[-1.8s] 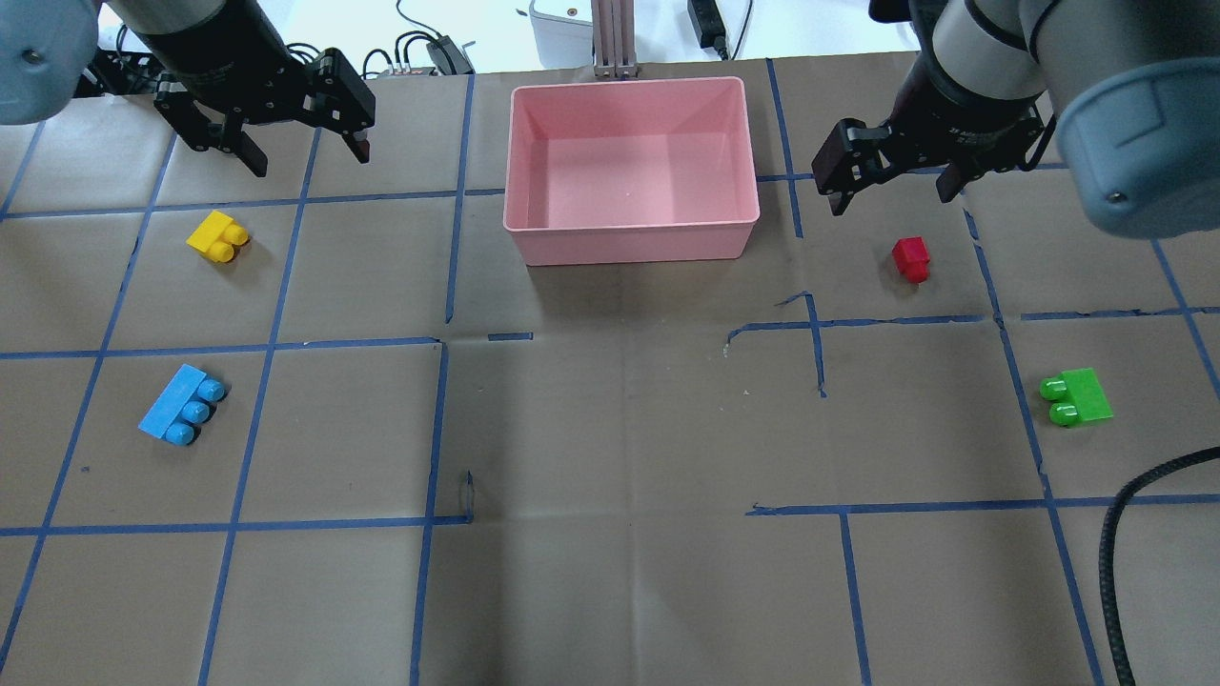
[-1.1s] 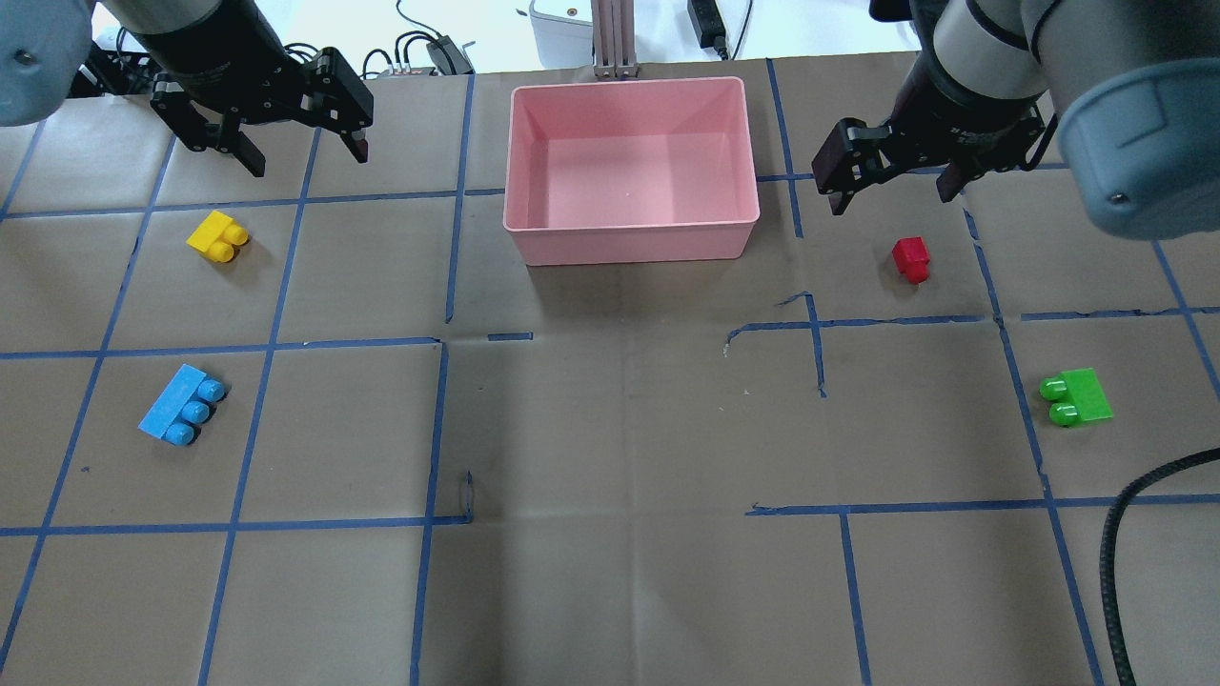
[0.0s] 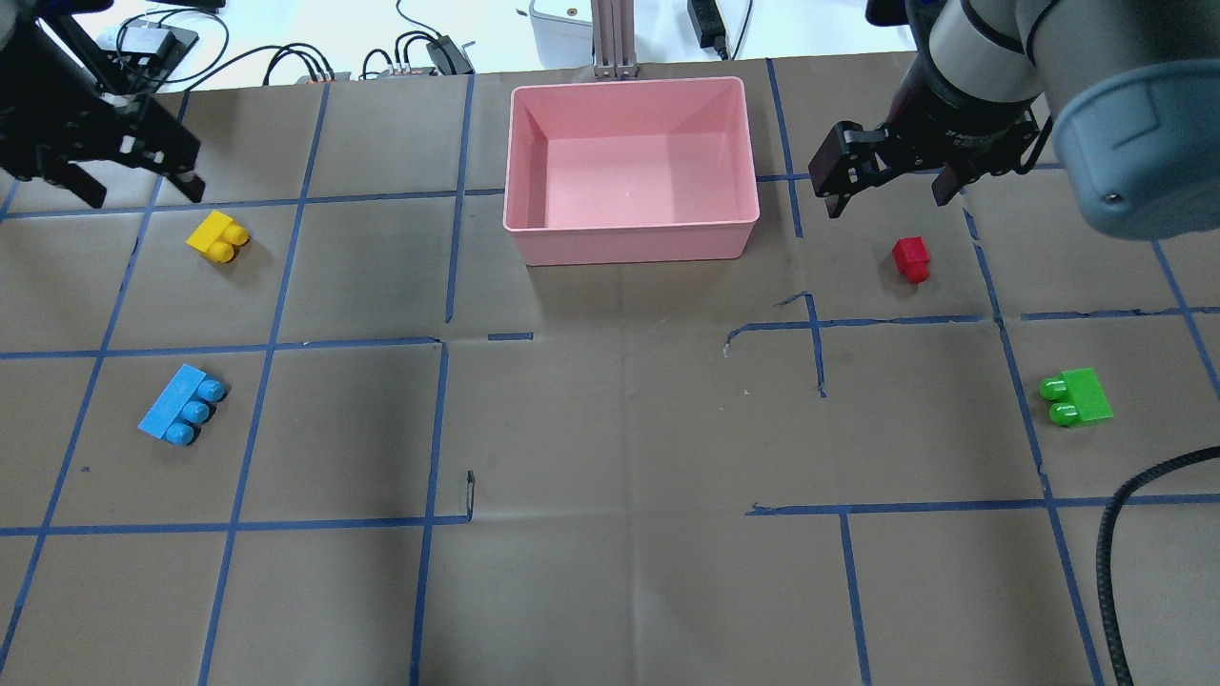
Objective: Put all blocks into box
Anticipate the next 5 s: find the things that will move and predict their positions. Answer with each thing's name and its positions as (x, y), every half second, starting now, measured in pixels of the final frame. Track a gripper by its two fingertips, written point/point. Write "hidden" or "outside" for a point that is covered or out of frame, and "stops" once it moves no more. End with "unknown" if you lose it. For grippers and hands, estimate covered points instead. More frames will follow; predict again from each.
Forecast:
robot's left gripper: (107, 206)/(197, 201) outside/(55, 322) outside/(39, 361) (31, 332)/(78, 376) (101, 363)/(149, 404) (134, 362)/(180, 399) (159, 363)/(205, 396) (174, 373)/(218, 405) (180, 382)/(221, 412) (179, 391)/(217, 418) (181, 391)/(210, 411)
robot's right gripper: (833, 208)/(931, 198) (838, 207)/(936, 197) (965, 204)/(1059, 191) (1109, 258)/(1190, 245) (1097, 319)/(1174, 309) (1056, 349)/(1125, 341) (1038, 371)/(1105, 362) (1039, 384)/(1107, 375) (1039, 395)/(1106, 385) (1043, 403)/(1104, 394) (1061, 410)/(1108, 403)

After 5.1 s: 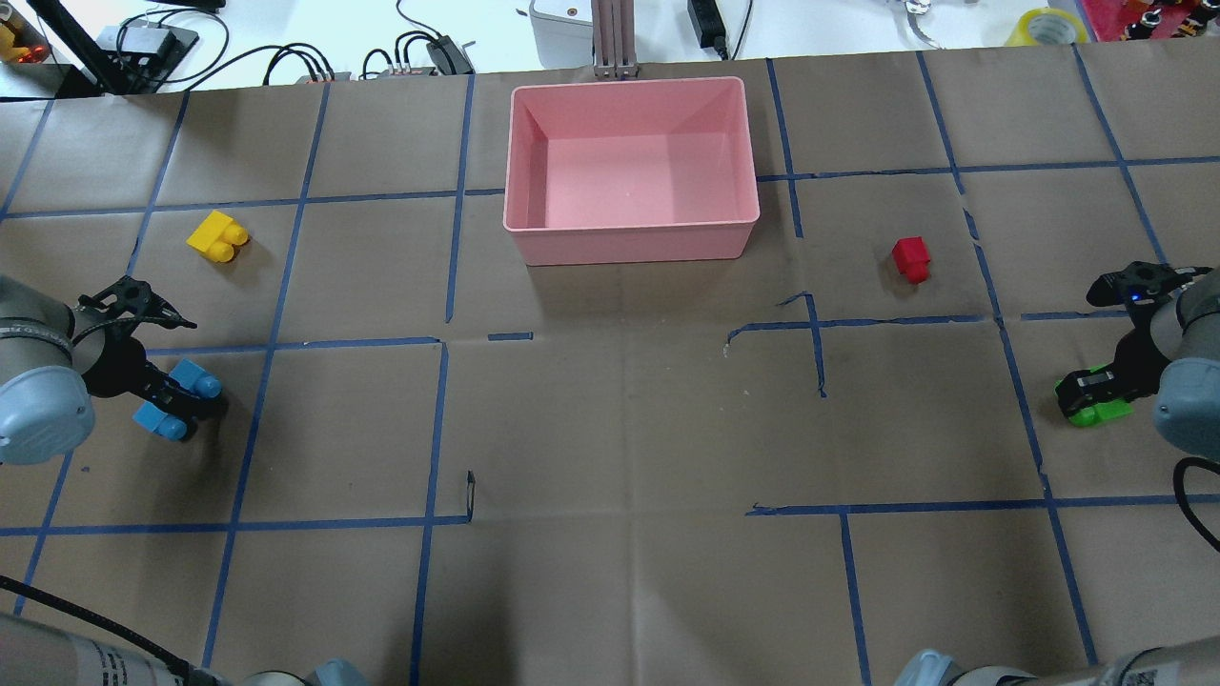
blue block: (177, 398) (107, 338) (57, 229) (161, 139) (345, 89) (488, 78) (549, 106) (572, 137) (600, 194) stops
green block: (1094, 396) (1163, 329) (1156, 177) (1007, 79) (811, 86) (688, 132) (669, 192) stops
robot's left gripper: (176, 387)/(206, 407) (108, 329)/(143, 348) (50, 222)/(92, 233) (149, 122)/(197, 123) (344, 55)/(393, 47) (473, 83)/(519, 73) (535, 113)/(578, 100) (537, 120)/(580, 107) (452, 80)/(520, 55) (275, 59)/(347, 41) (127, 97)/(193, 103)
robot's right gripper: (1068, 407)/(1114, 400) (1128, 338)/(1181, 328) (1119, 181)/(1180, 170) (948, 68)/(1006, 61) (735, 65)/(788, 64) (654, 105)/(705, 108) (659, 94)/(731, 97) (757, 71)/(830, 69) (847, 110)/(917, 103) (862, 193)/(928, 187) (878, 238)/(942, 234)

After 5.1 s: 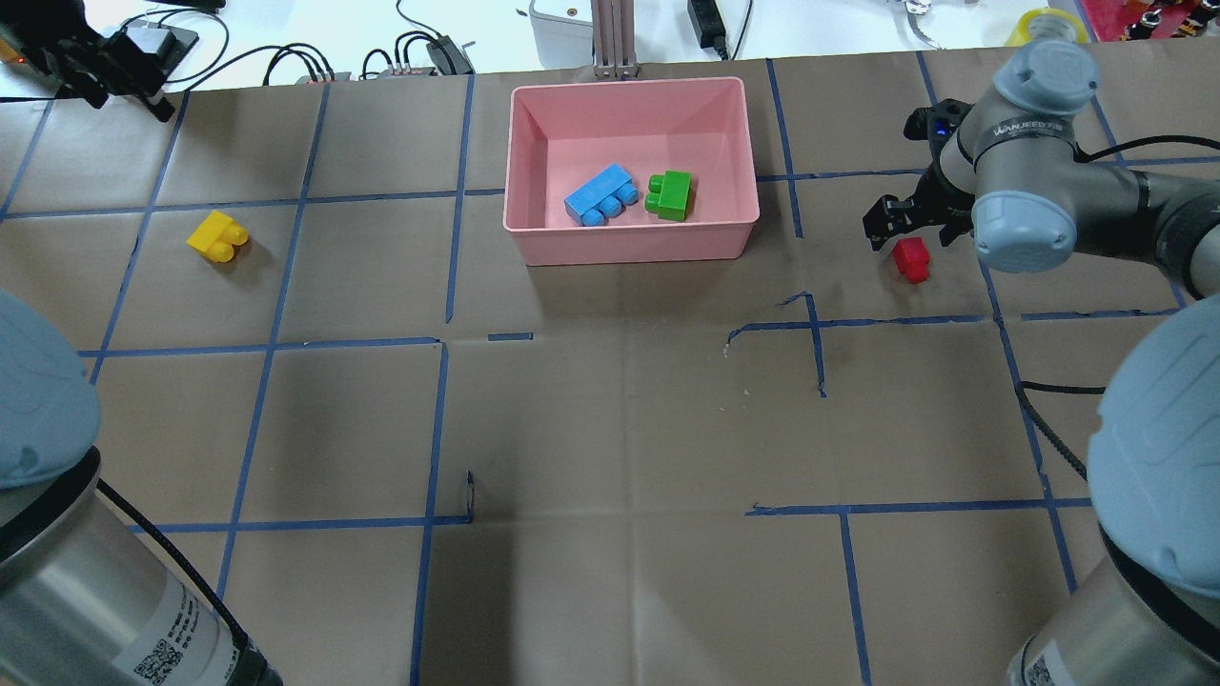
red block: (911, 259) (911, 259) (916, 261) (932, 201) (870, 128) (719, 80) (604, 84) (541, 138) (568, 157) stops
yellow block: (217, 236) (217, 236) (217, 236) (217, 236) (217, 236) (219, 237) (216, 231) (176, 182) (149, 115) (275, 70) (400, 89)
robot's left gripper: (110, 104)/(173, 115) (102, 139)/(146, 164) (148, 173)/(191, 200) (185, 203)/(227, 230) (207, 230)/(247, 255) (211, 237)/(246, 260) (209, 233)/(236, 250) (170, 185)/(201, 202) (139, 118)/(176, 131) (258, 78)/(301, 78) (433, 84)/(477, 73)
robot's right gripper: (876, 243)/(940, 240) (875, 257)/(930, 254) (898, 264)/(922, 261) (920, 214)/(946, 210) (859, 118)/(888, 114) (670, 76)/(697, 75) (585, 81)/(620, 80) (571, 84)/(637, 83) (623, 69)/(692, 67) (722, 21)/(803, 15) (769, 165)/(858, 152)

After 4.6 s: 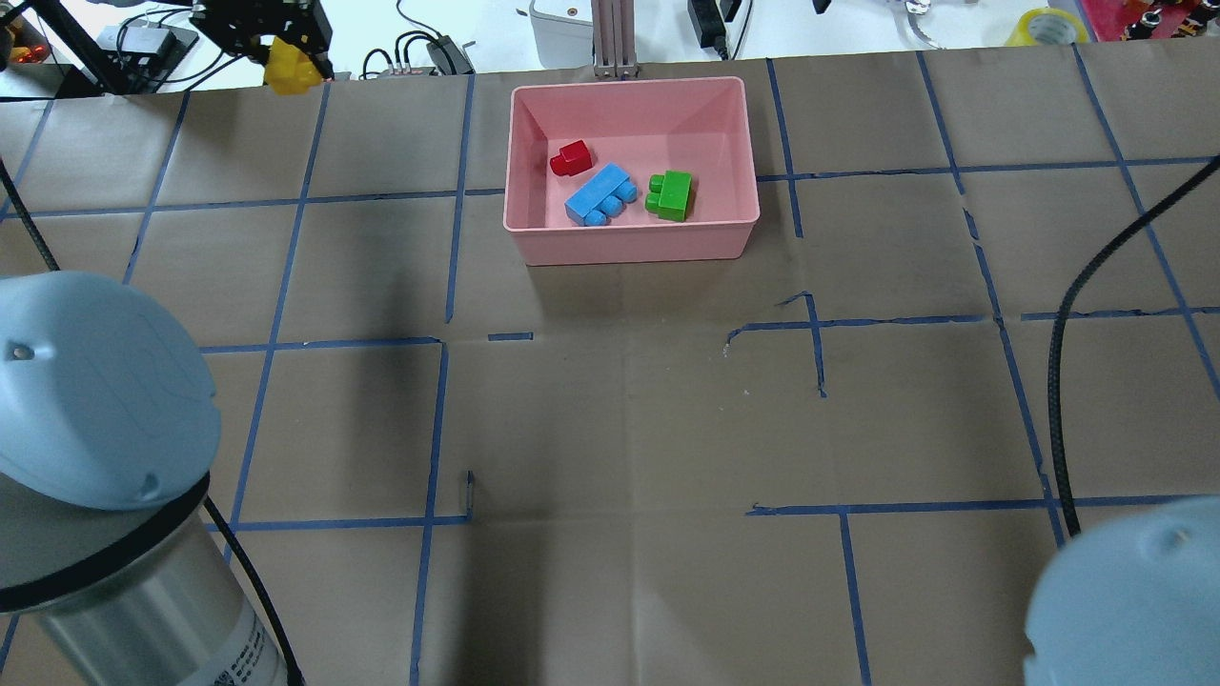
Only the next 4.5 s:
yellow block: (292, 65) (415, 92) (538, 119) (550, 144) (550, 170) (549, 192) stops
robot's left gripper: (280, 77)/(323, 75) (451, 88)/(495, 76) (531, 130)/(571, 118) (540, 141)/(591, 123) (489, 106)/(558, 84) (343, 133)/(426, 119) (280, 178)/(372, 169) (275, 195)/(369, 189) stops
robot's right gripper: (729, 28)/(812, 22) (777, 184)/(867, 170) (826, 239)/(923, 224) (831, 217)/(932, 205) (834, 216)/(936, 204) (838, 230)/(944, 220) stops

